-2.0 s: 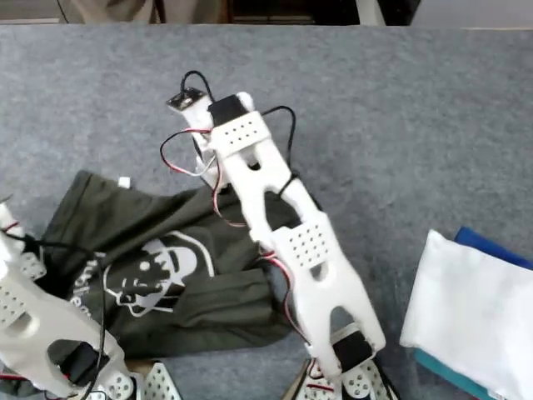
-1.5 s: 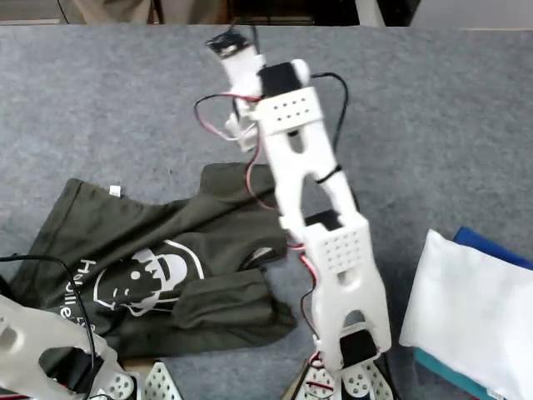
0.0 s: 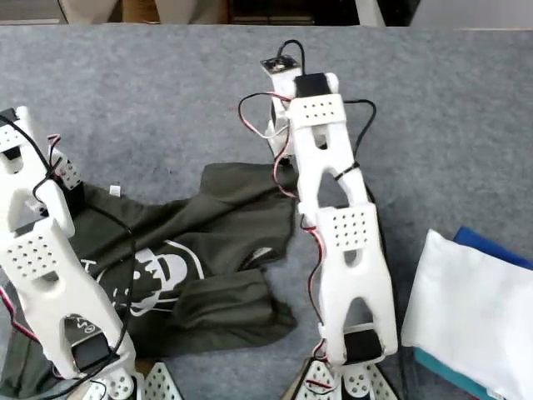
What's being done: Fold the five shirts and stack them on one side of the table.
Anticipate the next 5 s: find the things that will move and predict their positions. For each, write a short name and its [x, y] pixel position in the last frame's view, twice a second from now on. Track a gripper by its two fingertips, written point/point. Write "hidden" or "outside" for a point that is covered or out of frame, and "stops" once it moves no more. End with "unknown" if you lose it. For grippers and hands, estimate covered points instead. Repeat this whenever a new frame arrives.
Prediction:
olive green printed T-shirt: [154, 273] [154, 273] [154, 273] [154, 273] [154, 273] [155, 271] [157, 268] [159, 266] stops
left gripper: [75, 213]/[54, 218] [79, 184]/[49, 204] [85, 173]/[53, 198] [79, 187]/[64, 196] [72, 191]/[67, 194] stops
right gripper: [289, 181]/[303, 177] [289, 183]/[304, 179] [290, 186]/[304, 182] [290, 178]/[306, 174] [275, 181]/[294, 175] [270, 179]/[286, 174] [278, 167]/[286, 164] [277, 158]/[284, 156] [276, 150]/[283, 148] [275, 152]/[285, 149] [277, 154]/[288, 151]

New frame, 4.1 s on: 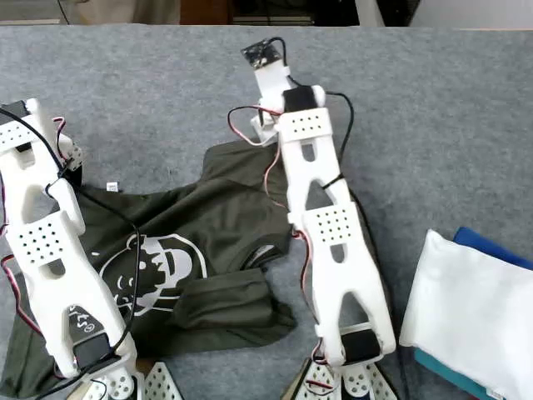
olive green printed T-shirt: [162, 263] [162, 263] [162, 263] [162, 263] [168, 243] [188, 151] [234, 151] [271, 176] [265, 179] [227, 156] [222, 143]
left gripper: [72, 191]/[67, 194] [72, 191]/[67, 194] [72, 191]/[67, 194] [72, 191]/[67, 194] [56, 168]/[50, 172] [12, 95]/[9, 99] outside outside [4, 158]/[0, 162] [4, 125]/[0, 128] [3, 120]/[0, 124]
right gripper: [276, 148]/[283, 146] [275, 154]/[285, 150] [278, 153]/[288, 150] [275, 153]/[282, 150] [285, 100]/[291, 97] [343, 19]/[352, 17] [426, 33]/[444, 33] [481, 51]/[505, 52] [448, 28]/[471, 27] [381, 3]/[399, 2] [390, 0]/[408, 0]

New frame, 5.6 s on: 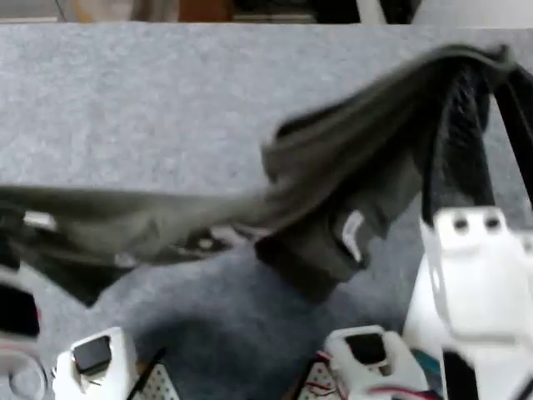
olive green printed T-shirt: [277, 200] [282, 230] [286, 222] [284, 219] [270, 207] [235, 183] [221, 181] [225, 199] [224, 214] [222, 218] [220, 221]
left gripper: outside outside outside outside [5, 193]/[2, 197] [23, 112]/[17, 114] [49, 98]/[42, 99] [83, 144]/[76, 146] [110, 201]/[103, 202] [118, 227]/[111, 229] [119, 228]/[112, 230]
right gripper: [475, 61]/[500, 60] [498, 98]/[523, 98] [492, 94]/[518, 94] [490, 92]/[517, 92] [451, 64]/[479, 64] [365, 22]/[383, 20] [321, 29]/[333, 26] [317, 82]/[326, 78] [325, 165]/[334, 160] [338, 227]/[347, 222] [355, 242]/[365, 237]

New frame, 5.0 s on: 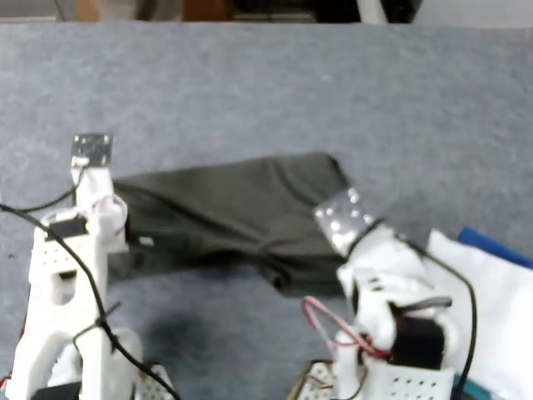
left gripper: [119, 228]/[112, 230] [114, 221]/[88, 230] [115, 202]/[71, 212] [118, 189]/[88, 201] [111, 175]/[91, 187] [103, 163]/[90, 174] [113, 171]/[98, 180] [135, 200]/[123, 206] [138, 239]/[128, 242] [109, 265]/[100, 267] [120, 205]/[110, 209]
right gripper: [356, 243]/[366, 238] [353, 242]/[411, 204] [346, 200]/[399, 175] [315, 187]/[344, 176] [318, 169]/[336, 162] [327, 150]/[340, 147] [328, 152]/[340, 148] [324, 170]/[336, 167] [321, 177]/[333, 173] stops

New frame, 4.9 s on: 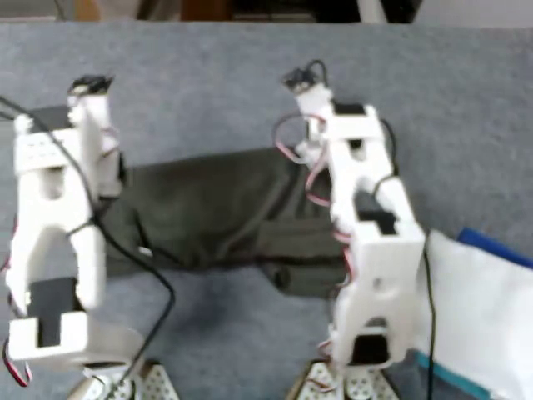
olive green printed T-shirt: [222, 216] [222, 216] [222, 217] [222, 217] [222, 217] [217, 207] stops
left gripper: [114, 201]/[103, 206] [140, 234]/[131, 237] [118, 259]/[109, 261] [119, 229]/[107, 232] [102, 210]/[93, 214] [95, 188]/[86, 192] stops
right gripper: [321, 177]/[332, 174] [321, 177]/[332, 174] [321, 177]/[332, 174] [321, 177]/[332, 174] [321, 177]/[332, 174] [321, 177]/[332, 174] [330, 175]/[342, 171] [307, 198]/[322, 191] [296, 235]/[316, 224] [301, 250]/[323, 237] [301, 250]/[323, 236]

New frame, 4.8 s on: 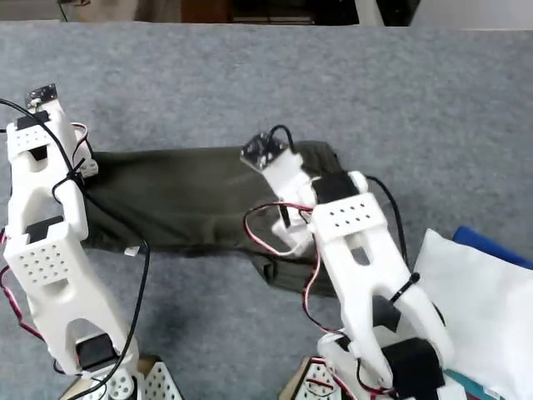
right gripper: [305, 257]/[328, 242] [296, 241]/[317, 229] [296, 248]/[314, 237] [294, 251]/[309, 242] [292, 254]/[303, 247] [295, 253]/[307, 245] [300, 250]/[312, 241] [302, 263]/[314, 255] [300, 280]/[312, 272] [298, 286]/[309, 278] [298, 287]/[308, 280]

